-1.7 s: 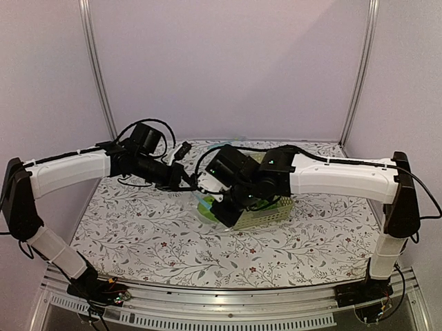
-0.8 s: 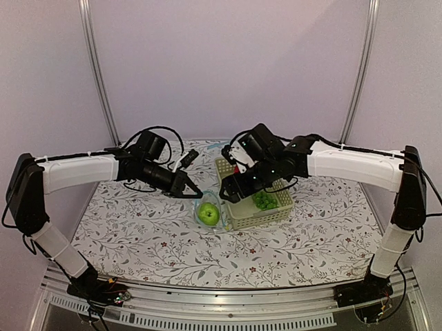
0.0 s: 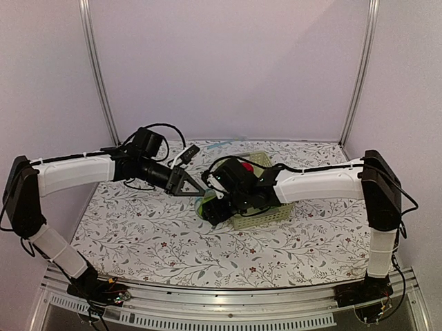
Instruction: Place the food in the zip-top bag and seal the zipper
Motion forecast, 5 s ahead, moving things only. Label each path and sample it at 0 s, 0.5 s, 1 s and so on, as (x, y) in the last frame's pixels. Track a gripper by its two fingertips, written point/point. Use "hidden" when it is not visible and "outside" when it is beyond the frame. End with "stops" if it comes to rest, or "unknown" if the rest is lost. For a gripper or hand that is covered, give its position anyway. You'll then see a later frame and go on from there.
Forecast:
green apple: (209, 208) (209, 207) (210, 206) (210, 205) (219, 208) (220, 214) (213, 212) (209, 211) (208, 210) (208, 209) (214, 211)
red apple: (244, 171) hidden hidden hidden (243, 172) hidden (242, 172) (242, 172) (242, 172) (243, 172) (252, 166)
robot's left gripper: (204, 193)/(204, 193) (201, 189)/(201, 189) (204, 187)/(204, 187) (206, 183)/(206, 183) (201, 183)/(201, 183) (197, 186)/(197, 186) (199, 195)/(199, 195) (199, 192)/(199, 192) (199, 190)/(199, 190) stops
robot's right gripper: (204, 215)/(222, 205) (207, 214)/(227, 205) (203, 198)/(224, 193) (200, 196)/(221, 191) (208, 202)/(229, 198) (206, 206)/(233, 199) (227, 173)/(255, 167) (240, 174)/(264, 172) (235, 168)/(256, 169) (236, 169)/(252, 171) (244, 156)/(262, 157)

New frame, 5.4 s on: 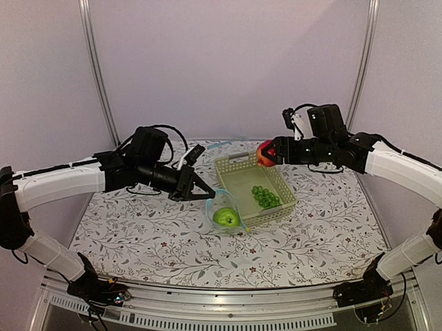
clear zip-top bag with blue zipper: (224, 212) (227, 227) (224, 223) (220, 220) (217, 218) (214, 216) (211, 215) stops
green apple: (227, 218) (227, 231) (227, 229) (225, 227) (224, 224) (222, 223) (219, 223) (219, 224) (216, 226) (217, 227) (220, 227)
red apple: (269, 154) (255, 192) (230, 211) (217, 214) (212, 209) (209, 208) (205, 208) (204, 208) (197, 213) (197, 214) (201, 213)
robot's left gripper: (214, 196)/(214, 196) (218, 215)/(218, 215) (210, 206)/(210, 206) (207, 206)/(207, 206) (201, 201)/(201, 201) (197, 200)/(197, 200) (192, 201)/(192, 201) stops
robot's right gripper: (262, 152)/(278, 153) (250, 195)/(263, 190) (219, 224)/(235, 218) (209, 215)/(226, 210) (200, 210)/(220, 205) (199, 211)/(222, 204) (204, 203)/(224, 197) (204, 205)/(217, 201) (194, 206)/(204, 203) (193, 205)/(203, 201) (196, 199)/(214, 192)

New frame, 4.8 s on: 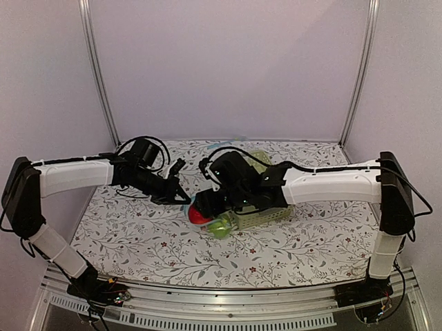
robot's right gripper: (194, 206)/(212, 199) (193, 217)/(209, 210) (190, 218)/(204, 211) (193, 212)/(205, 206) (192, 210)/(204, 203) (190, 208)/(201, 202) (189, 209)/(204, 202) (185, 194)/(202, 187) (195, 217)/(207, 212) (194, 211)/(206, 206) (194, 215)/(205, 210)

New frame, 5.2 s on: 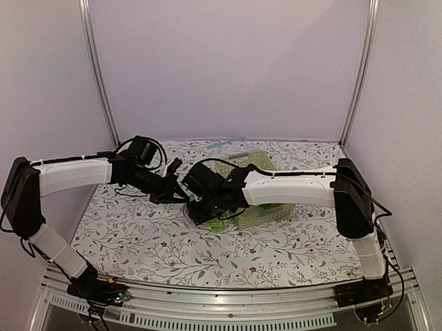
clear zip-top bag with blue zipper: (208, 214) (199, 209) (196, 208) (195, 209) (196, 209) (202, 216) (215, 232) (218, 231) (218, 231) (218, 230) (219, 225)
green apple: (217, 221) (211, 215) (208, 214) (206, 214) (207, 215) (217, 220) (231, 232) (234, 232) (234, 232) (234, 231) (234, 226)
red apple: (196, 210) (188, 209) (185, 209) (184, 209) (186, 210) (197, 220) (210, 239) (213, 239) (213, 239) (213, 239) (213, 235)
robot's left gripper: (188, 200)/(188, 200) (179, 196)/(179, 196) (174, 197)/(174, 197) (173, 197)/(173, 197) (171, 198)/(173, 196) (145, 165)/(161, 164) (196, 179)/(201, 196) (217, 200)/(219, 210) (223, 202)/(227, 214) (228, 207)/(230, 214) (228, 210)/(228, 211)
robot's right gripper: (192, 215)/(205, 209) (212, 201)/(229, 194) (214, 214)/(226, 209) (211, 213)/(220, 210) (212, 211)/(212, 211) (218, 206)/(218, 206) (233, 222)/(233, 222) (233, 217)/(233, 217) (234, 218)/(234, 218) (233, 218)/(233, 218) (234, 213)/(234, 213)

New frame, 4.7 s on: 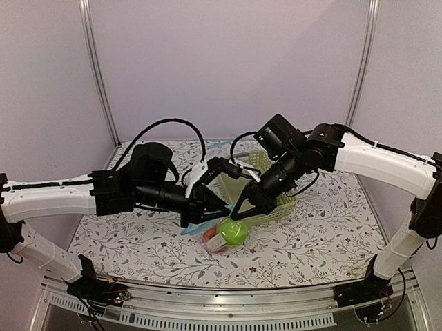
clear zip-top bag with blue zipper: (218, 230) (220, 222) (222, 217) (227, 208) (234, 199) (232, 196) (222, 205) (205, 209) (190, 212) (184, 212) (184, 212)
green apple: (234, 231) (234, 221) (236, 214) (241, 204) (246, 196) (247, 195) (234, 203) (216, 206) (201, 206) (195, 203) (195, 203)
red apple: (214, 239) (212, 232) (215, 232) (217, 222) (221, 211) (220, 209) (211, 216) (199, 223) (190, 223) (183, 220) (183, 220)
robot's left gripper: (229, 210)/(230, 213) (226, 208)/(227, 209) (223, 206)/(223, 207) (217, 205)/(217, 206) (206, 203)/(207, 204) (197, 201)/(197, 202) (194, 209)/(194, 209) (175, 218)/(175, 218) (166, 222)/(167, 222) (139, 197)/(159, 191) (104, 173)/(122, 163)
robot's right gripper: (233, 217)/(233, 217) (234, 208)/(234, 208) (241, 198)/(241, 198) (251, 186)/(251, 186) (259, 178)/(259, 177) (261, 175)/(261, 175) (258, 175)/(272, 168) (266, 175)/(284, 168) (276, 173)/(295, 168) (289, 172)/(312, 175) (330, 167)/(348, 179)

